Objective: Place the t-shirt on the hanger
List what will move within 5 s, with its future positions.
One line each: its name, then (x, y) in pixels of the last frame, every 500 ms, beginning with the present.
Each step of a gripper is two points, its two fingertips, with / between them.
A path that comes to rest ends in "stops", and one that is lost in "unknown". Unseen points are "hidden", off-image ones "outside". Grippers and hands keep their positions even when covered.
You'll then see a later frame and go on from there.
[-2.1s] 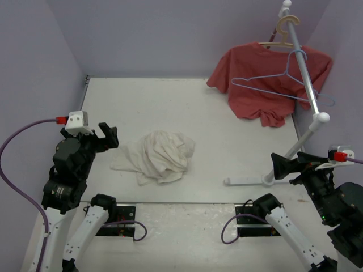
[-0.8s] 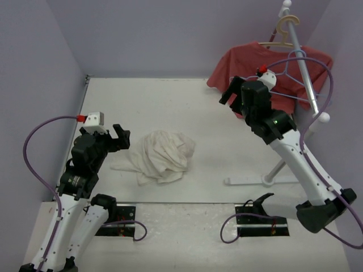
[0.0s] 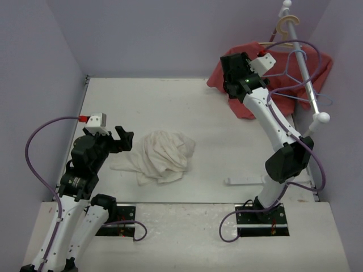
blue wire hanger: (284, 83) (285, 83) (288, 82) (286, 72) (280, 79) (267, 91) (237, 105) (218, 116) (226, 116) (234, 115) (239, 113)
robot's left gripper: (112, 132)/(132, 132) (114, 132)/(134, 133) (115, 132)/(136, 134) (116, 132)/(136, 134) (116, 132)/(136, 134) (115, 131)/(136, 133) (115, 132)/(135, 133) (142, 141)/(161, 146) (149, 170)/(169, 177) (160, 167)/(162, 167) (175, 86)/(175, 86)
robot's right gripper: (240, 70)/(254, 87) (249, 76)/(259, 89) (254, 85)/(255, 87) (256, 90)/(256, 90) (258, 88)/(258, 88) (240, 113)/(240, 113) (218, 132)/(219, 132) (231, 149)/(231, 149) (240, 148)/(240, 148) (242, 149)/(243, 149) (245, 143)/(245, 143)

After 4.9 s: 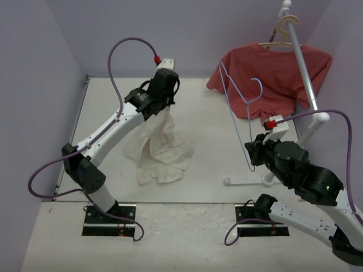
blue wire hanger: (241, 112) (228, 122) (210, 142) (200, 144) (202, 141) (192, 139) (174, 125) (166, 123) (165, 122) (176, 115) (183, 125)
white t-shirt: (159, 150) (169, 151) (169, 150) (169, 148) (169, 148) (167, 146) (162, 142) (159, 141) (157, 140) (162, 134) (166, 139)
robot's left gripper: (167, 97)/(167, 97) (165, 139)/(165, 139) (161, 121)/(161, 121) (170, 115)/(170, 115) (169, 116)/(170, 116) (178, 107)/(178, 107) (163, 108)/(163, 108) (178, 108)/(178, 109) (158, 86)/(172, 107) (133, 91)/(154, 110) (161, 87)/(172, 112)
robot's right gripper: (245, 143)/(246, 143) (240, 152)/(240, 152) (228, 167)/(228, 167) (220, 167)/(220, 167) (221, 163)/(222, 163) (210, 162)/(210, 162) (208, 140)/(208, 140) (191, 143)/(191, 143) (187, 142)/(187, 142) (195, 131)/(195, 131) (205, 137)/(205, 137)

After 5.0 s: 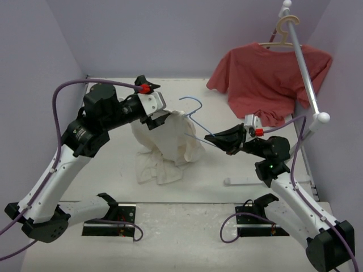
blue wire hanger: (183, 125) (179, 125) (180, 119) (172, 105) (172, 103) (171, 103) (172, 103) (172, 103) (169, 101) (169, 101) (170, 104)
white t-shirt: (166, 139) (161, 143) (159, 144) (157, 140) (157, 139) (157, 139) (157, 139) (157, 139) (157, 139) (157, 139) (161, 139)
robot's left gripper: (161, 87)/(172, 112) (172, 111)/(173, 116) (171, 114)/(171, 115) (162, 101)/(162, 101) (161, 100)/(161, 100) (161, 100)/(161, 100) (161, 100)/(161, 100) (161, 99)/(162, 100) (161, 101)/(161, 101) (160, 99)/(160, 99) (158, 99)/(159, 99)
robot's right gripper: (205, 137)/(205, 137) (206, 134)/(206, 134) (206, 135)/(213, 115) (207, 130)/(220, 115) (179, 133)/(189, 131) (175, 135)/(188, 131) (179, 134)/(190, 131) (177, 134)/(188, 132) (174, 135)/(184, 132) (178, 135)/(183, 133) (195, 131)/(195, 131)

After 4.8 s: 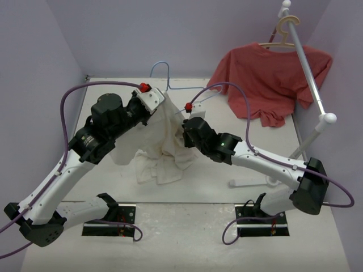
blue wire hanger: (169, 101) (171, 108) (170, 114) (171, 110) (172, 106) (174, 105) (175, 105) (172, 103) (167, 99) (172, 98) (177, 97)
white t-shirt: (157, 139) (166, 138) (169, 140) (179, 137) (181, 135) (183, 136) (185, 135) (181, 135) (171, 138) (170, 141) (172, 142)
robot's left gripper: (159, 99)/(159, 99) (159, 103)/(160, 103) (158, 109)/(158, 110) (158, 101)/(158, 101) (155, 100)/(155, 100) (154, 93)/(154, 93) (154, 95)/(154, 95) (152, 90)/(152, 90) (140, 90)/(140, 91) (153, 90)/(153, 90) (159, 93)/(159, 94)
robot's right gripper: (184, 135)/(185, 134) (216, 116)/(217, 116) (222, 111)/(222, 111) (229, 108)/(229, 108) (227, 104)/(228, 104) (225, 111)/(225, 111) (230, 105)/(230, 105) (226, 111)/(226, 111) (224, 110)/(225, 110) (199, 134)/(203, 135) (184, 117)/(189, 120)

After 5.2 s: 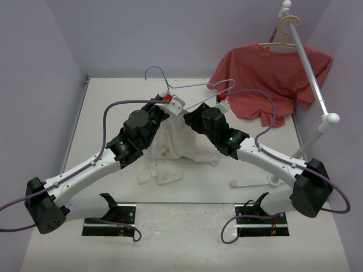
blue wire hanger: (178, 97) (177, 96) (175, 95) (175, 100) (178, 113) (175, 110) (179, 108) (183, 101) (190, 106) (194, 121) (198, 123)
white t-shirt: (172, 142) (172, 142) (172, 142) (174, 142) (180, 141) (181, 139) (184, 136) (187, 127) (182, 134) (195, 143) (197, 145)
robot's left gripper: (160, 95)/(160, 95) (161, 95)/(161, 95) (161, 95)/(161, 95) (157, 98)/(158, 98) (158, 107)/(159, 107) (152, 101)/(153, 101) (160, 100)/(161, 100) (172, 94)/(172, 95) (177, 102)/(177, 102) (183, 116)/(184, 116) (187, 119)/(187, 119)
robot's right gripper: (185, 116)/(190, 119) (186, 116)/(189, 118) (188, 119)/(188, 119) (208, 118)/(209, 118) (225, 110)/(225, 110) (229, 107)/(229, 107) (221, 98)/(221, 98) (190, 91)/(190, 91) (196, 108)/(198, 107) (205, 118)/(209, 115) (200, 113)/(209, 107)

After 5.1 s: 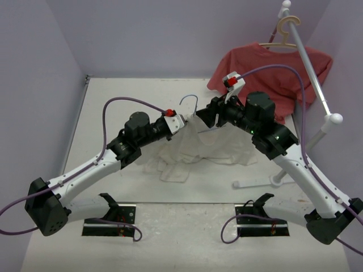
blue wire hanger: (199, 124) (202, 125) (205, 122) (223, 118) (235, 116) (232, 113) (227, 112) (221, 111) (212, 109) (210, 112) (206, 112)
white t-shirt: (197, 146) (199, 146) (200, 144) (204, 142) (214, 142) (212, 140) (211, 139) (209, 139) (203, 138) (202, 141) (200, 141)
robot's left gripper: (187, 120)/(187, 120) (190, 121)/(190, 122) (173, 106)/(188, 124) (147, 110)/(167, 123) (162, 124)/(162, 124) (148, 118)/(148, 118) (139, 118)/(143, 119) (140, 97)/(160, 113) (189, 92)/(197, 115) (201, 106)/(201, 106) (192, 105)/(192, 105)
robot's right gripper: (197, 112)/(206, 106) (192, 103)/(193, 102) (201, 99)/(201, 98) (220, 94)/(220, 94) (235, 90)/(235, 90) (237, 88)/(237, 87) (230, 84)/(231, 84) (220, 82)/(221, 82) (210, 80)/(211, 80) (207, 84)/(207, 84) (207, 94)/(224, 80)

